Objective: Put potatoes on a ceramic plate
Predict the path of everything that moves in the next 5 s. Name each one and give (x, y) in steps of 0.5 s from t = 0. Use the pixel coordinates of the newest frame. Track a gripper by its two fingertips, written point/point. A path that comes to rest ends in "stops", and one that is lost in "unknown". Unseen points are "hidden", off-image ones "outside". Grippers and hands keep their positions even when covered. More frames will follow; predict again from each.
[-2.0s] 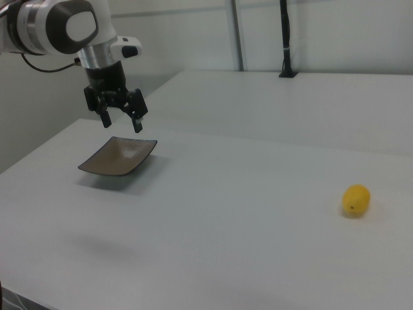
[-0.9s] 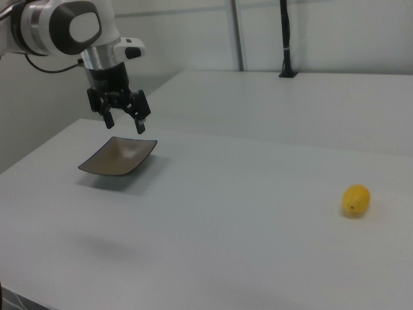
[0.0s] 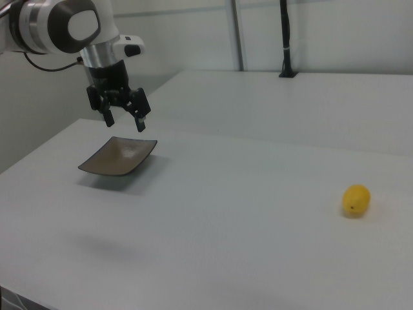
yellow potato: (356, 200) (356, 200) (356, 200) (356, 200) (356, 200) (356, 200) (356, 200) (356, 199) (353, 185) (349, 170) (317, 147)
gripper: (142, 130)/(113, 126) (164, 132)/(134, 129) (212, 137)/(182, 134) (276, 139)/(246, 135) (331, 150)/(300, 145) (358, 166)/(327, 160) (368, 187)/(338, 180) (369, 202)/(339, 193) (365, 203)/(343, 196) (365, 190)/(345, 185) (346, 143)/(325, 140)

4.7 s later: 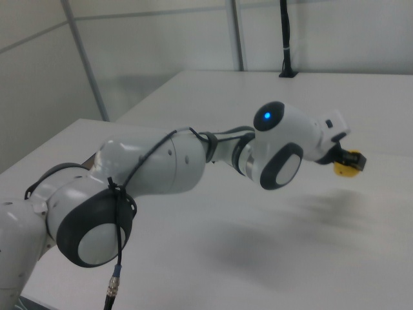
yellow potato: (348, 163) (292, 134) (236, 104) (193, 102) (156, 113) (119, 123) (113, 135) (115, 147) (117, 159) stops
gripper: (361, 168)/(341, 164) (322, 120)/(302, 118) (253, 101)/(234, 101) (187, 99)/(168, 98) (140, 113)/(124, 110) (122, 125)/(108, 122) (123, 142)/(110, 139) (126, 156)/(113, 154) (131, 158)/(110, 155) (134, 141)/(113, 137) (129, 129)/(110, 126)

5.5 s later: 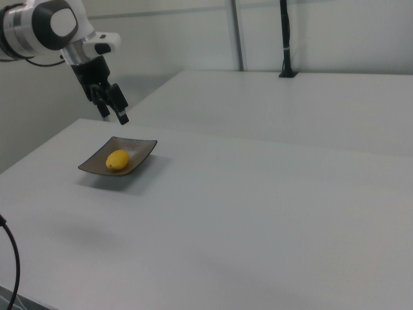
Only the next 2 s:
gripper: (125, 123)/(108, 116) (135, 130)/(115, 120) (154, 131)/(127, 125) (153, 133)/(124, 128) (157, 133)/(128, 127)

